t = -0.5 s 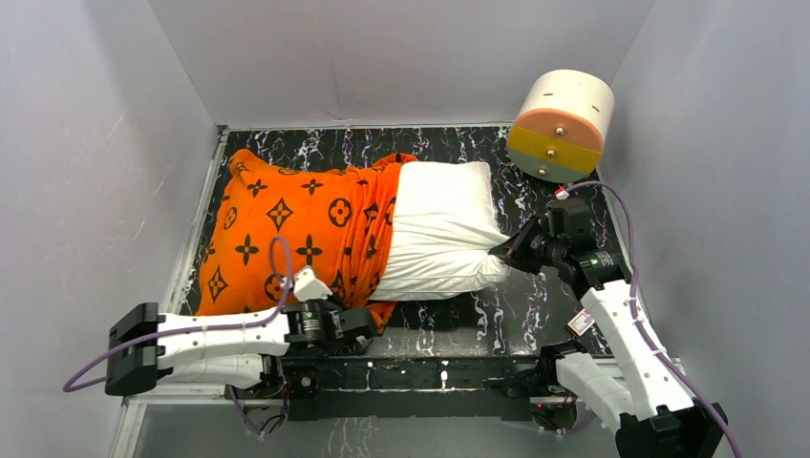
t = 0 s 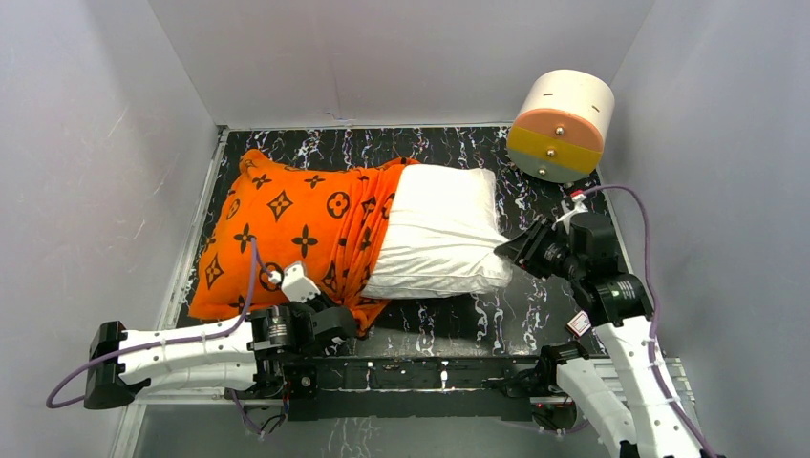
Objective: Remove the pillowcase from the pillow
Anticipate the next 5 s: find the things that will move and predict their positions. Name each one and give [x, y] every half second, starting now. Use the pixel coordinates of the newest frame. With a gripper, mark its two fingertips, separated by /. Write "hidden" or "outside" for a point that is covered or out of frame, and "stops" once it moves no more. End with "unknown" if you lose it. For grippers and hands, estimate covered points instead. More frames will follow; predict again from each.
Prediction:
white pillow: [371, 233] [374, 239] [377, 246] [379, 251] [377, 251] [375, 253] [372, 259] [363, 264] stops
orange patterned pillowcase: [299, 240] [299, 238] [300, 236] [299, 234] [294, 233] [290, 231] [288, 229] [277, 229] [273, 228] [270, 229] [266, 232]
robot's left gripper: [338, 307]/[340, 306] [348, 313]/[353, 312] [352, 290]/[390, 289] [339, 257]/[381, 260] [282, 246]/[318, 239] [321, 247]/[324, 247] [316, 252]/[328, 251] [330, 183]/[369, 188] [381, 187]/[411, 197] [379, 192]/[381, 193] [371, 189]/[373, 189]
robot's right gripper: [496, 247]/[504, 252] [440, 208]/[462, 214] [428, 269]/[440, 273] [427, 265]/[439, 270] [431, 268]/[440, 274] [426, 249]/[446, 255] [403, 252]/[406, 253] [374, 272]/[374, 272] [385, 278]/[385, 278] [395, 273]/[414, 273] [470, 216]/[503, 231]

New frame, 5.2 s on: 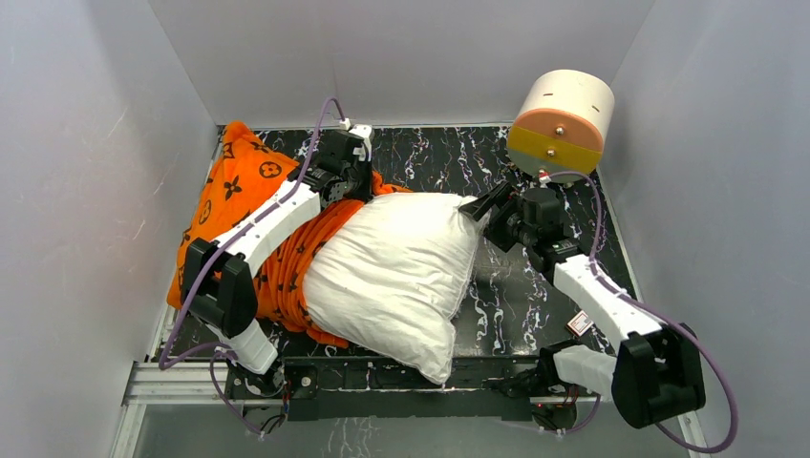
white pillow: [358, 261] [367, 262] [380, 264] [399, 266] [410, 262] [414, 261] [416, 254] [414, 244] [418, 246] [421, 247] [428, 248]
orange patterned pillowcase: [265, 233] [274, 235] [280, 242] [288, 252] [306, 255] [315, 253] [313, 253] [304, 255] [305, 252] [307, 248] [307, 243]
robot's left gripper: [368, 192]/[370, 192] [368, 192]/[370, 192] [329, 179]/[331, 179] [319, 178]/[344, 179] [335, 158]/[377, 169] [333, 215]/[372, 225] [344, 226]/[351, 228] [296, 226]/[322, 226] [310, 245]/[341, 243] [327, 298]/[353, 286] [353, 303]/[382, 296]
robot's right gripper: [461, 207]/[480, 228] [450, 224]/[450, 224] [489, 220]/[489, 220] [495, 215]/[495, 215] [516, 186]/[544, 206] [495, 261]/[516, 281] [496, 262]/[496, 262] [500, 239]/[505, 244] [504, 254]/[527, 274] [487, 265]/[503, 286] [490, 264]/[491, 266]

